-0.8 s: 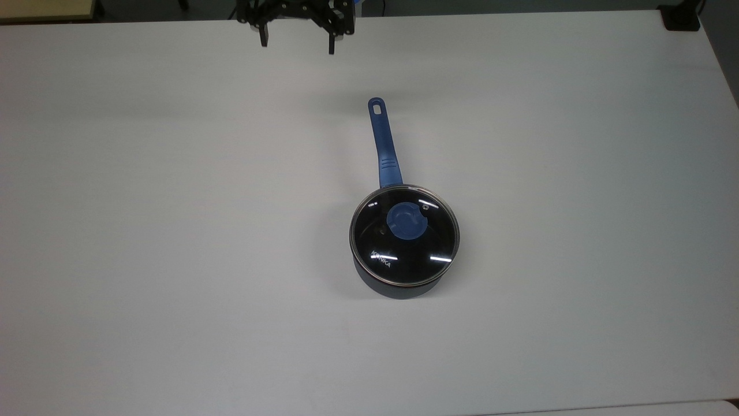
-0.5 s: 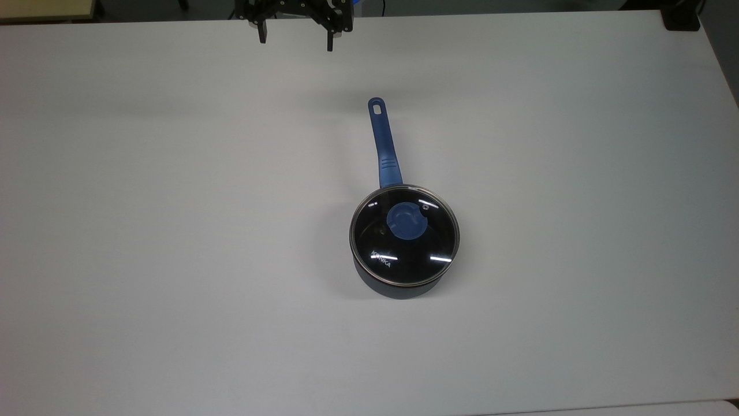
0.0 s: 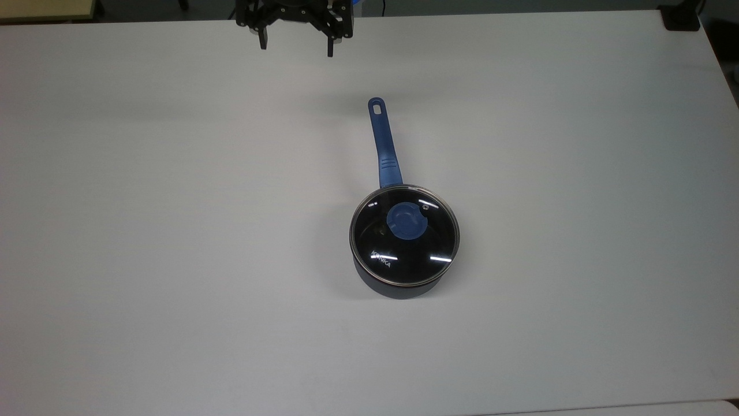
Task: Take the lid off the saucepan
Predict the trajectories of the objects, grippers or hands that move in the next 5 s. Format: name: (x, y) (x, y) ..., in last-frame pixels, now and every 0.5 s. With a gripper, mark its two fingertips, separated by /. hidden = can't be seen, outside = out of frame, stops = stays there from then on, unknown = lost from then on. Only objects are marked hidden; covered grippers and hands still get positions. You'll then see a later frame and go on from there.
glass lid with blue knob: (404, 235) (404, 235) (404, 235) (404, 235) (404, 235) (403, 235) (400, 236) (326, 207) (297, 189) (284, 177) (285, 176)
black two-finger gripper: (263, 49)/(330, 55) (289, 124)/(356, 121) (335, 188)/(397, 176) (372, 228)/(429, 211) (388, 235)/(439, 219) (389, 239)/(435, 223) (388, 240)/(427, 226) (310, 210)/(350, 199) (280, 191)/(318, 182) (260, 164)/(304, 156) (254, 107)/(318, 102)

